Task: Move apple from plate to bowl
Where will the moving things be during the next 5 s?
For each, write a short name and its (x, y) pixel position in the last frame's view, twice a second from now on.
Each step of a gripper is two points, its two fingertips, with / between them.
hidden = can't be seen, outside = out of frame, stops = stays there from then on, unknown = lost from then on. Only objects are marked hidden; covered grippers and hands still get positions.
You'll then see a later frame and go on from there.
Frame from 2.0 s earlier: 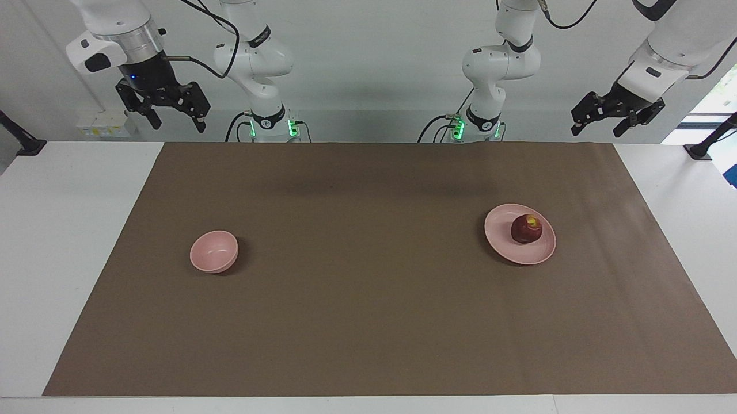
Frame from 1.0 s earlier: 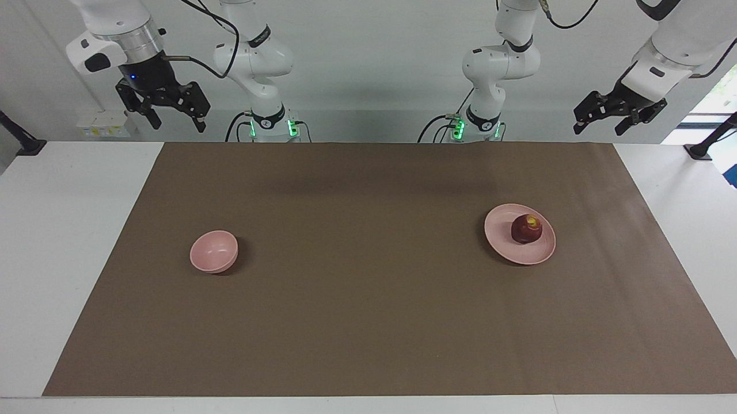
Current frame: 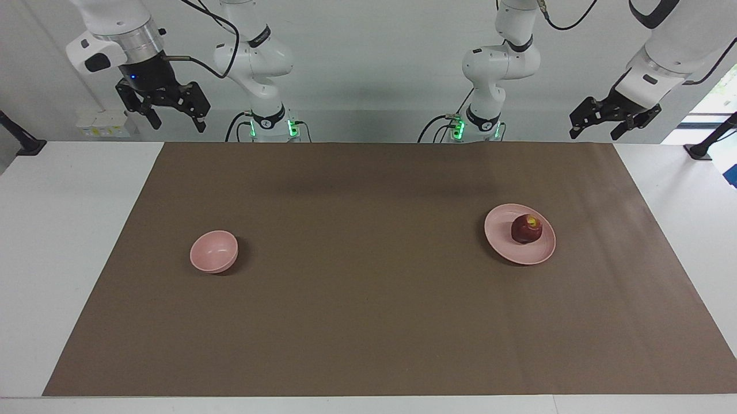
red apple: (526, 229) (526, 229) (526, 229) (526, 229) (526, 229) (525, 229) (522, 225) (529, 214) (542, 211) (543, 200) (524, 191)
robot's left gripper: (574, 136)/(613, 136) (556, 171)/(592, 172) (547, 199)/(580, 197) (525, 219)/(557, 217) (513, 231)/(544, 230) (510, 230)/(540, 229) (508, 226)/(532, 224) (515, 215)/(540, 213) (527, 213)/(554, 211) (526, 198)/(553, 198) (507, 187)/(533, 189)
robot's right gripper: (159, 126)/(201, 129) (159, 126)/(201, 129) (159, 126)/(201, 129) (159, 126)/(201, 129) (159, 126)/(201, 129) (159, 126)/(201, 129) (159, 126)/(201, 129) (159, 126)/(201, 129) (159, 126)/(201, 129) (160, 126)/(201, 129) (181, 145)/(222, 139)

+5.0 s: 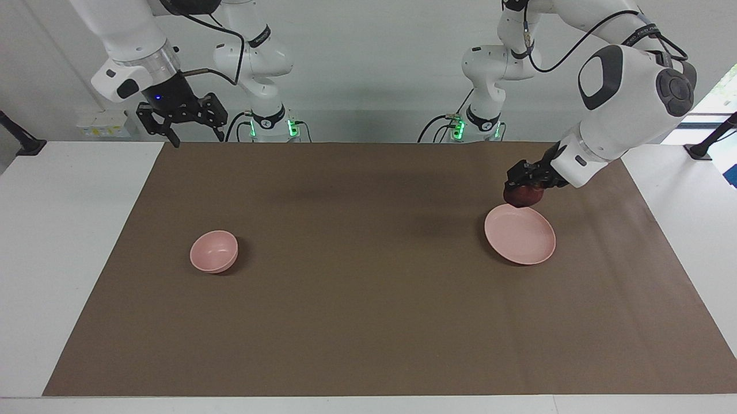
red apple: (524, 191) (482, 176) (440, 153) (404, 134) (369, 149) (337, 147) (318, 134) (313, 129) (312, 129) (313, 129) (308, 135)
robot's left gripper: (507, 188)/(533, 190) (467, 175)/(489, 172) (427, 155)/(446, 149) (391, 136)/(410, 127) (362, 154)/(375, 139) (327, 154)/(339, 137) (308, 137)/(321, 125) (302, 132)/(316, 121) (302, 132)/(316, 121) (301, 132)/(318, 119) (318, 151)/(334, 135)
robot's right gripper: (180, 144)/(221, 139) (245, 169)/(275, 155) (293, 164)/(312, 146) (314, 150)/(322, 131) (318, 142)/(323, 122) (318, 145)/(324, 127) stops

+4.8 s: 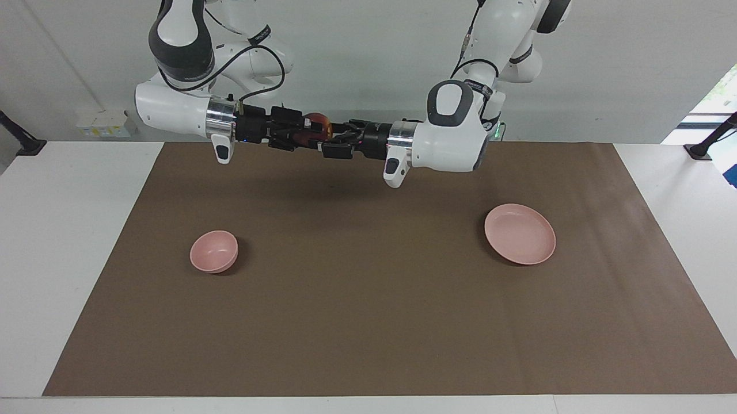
red apple: (313, 130) (298, 147) (258, 192) (224, 230) (214, 241) (214, 248) stops
robot's left gripper: (309, 142)/(326, 128) (344, 171)/(359, 155) (379, 198)/(396, 181) (406, 212)/(428, 196) (458, 207)/(475, 190) (473, 208)/(488, 190) (507, 213)/(523, 199) (522, 206)/(551, 201) (543, 191)/(580, 193) (559, 162)/(599, 164) (554, 143)/(593, 144)
robot's right gripper: (317, 144)/(322, 130) (300, 158)/(313, 146) (241, 205)/(266, 199) (207, 239)/(238, 235) (198, 247)/(229, 243) (197, 254)/(228, 250) (196, 255)/(226, 252) (196, 255)/(229, 252) (190, 253)/(226, 250) (186, 211)/(224, 209) (179, 152)/(219, 149)

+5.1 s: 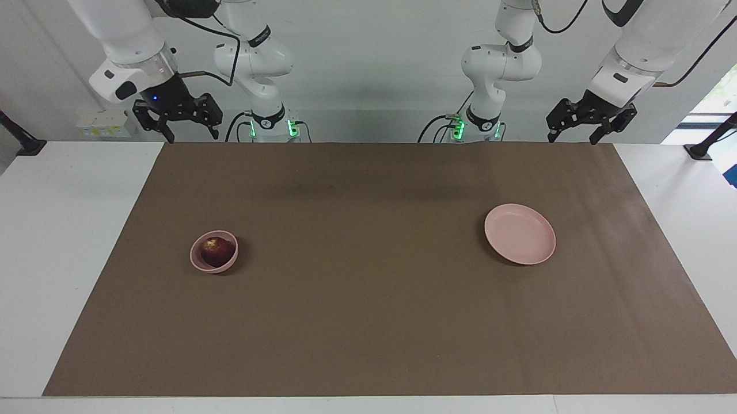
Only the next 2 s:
robot's right gripper: (173, 138)/(214, 135) (168, 133)/(210, 130) (163, 130)/(206, 127) stops

